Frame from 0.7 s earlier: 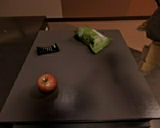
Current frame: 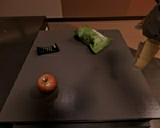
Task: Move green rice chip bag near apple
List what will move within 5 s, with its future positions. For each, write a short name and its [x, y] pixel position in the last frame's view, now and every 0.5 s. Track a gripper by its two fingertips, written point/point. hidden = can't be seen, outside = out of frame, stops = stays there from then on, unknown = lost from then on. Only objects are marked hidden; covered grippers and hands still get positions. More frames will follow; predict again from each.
robot gripper: [136, 69]/[137, 56] [125, 61]/[128, 49] [115, 54]/[120, 44] [107, 48]/[112, 39] [98, 42]/[105, 35] [94, 42]/[101, 35] [92, 43]/[99, 35] [90, 45]/[98, 36] [90, 46]/[98, 37] [91, 46]/[98, 38] [93, 45]/[97, 40]

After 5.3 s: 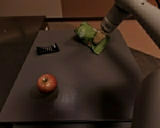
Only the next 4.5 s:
green rice chip bag: [92, 38] [91, 41] [87, 43] [82, 44] [76, 47] [70, 50] [64, 53] [61, 56] [60, 58] [64, 62]
robot gripper: [94, 43]/[96, 41] [94, 42]/[96, 40] [90, 41]/[91, 39] [84, 40]/[86, 39] [78, 41]/[80, 40] [72, 44]/[73, 42] [65, 46]/[67, 44] [63, 49]/[65, 47] [63, 51]/[65, 49] [62, 53]/[67, 46]

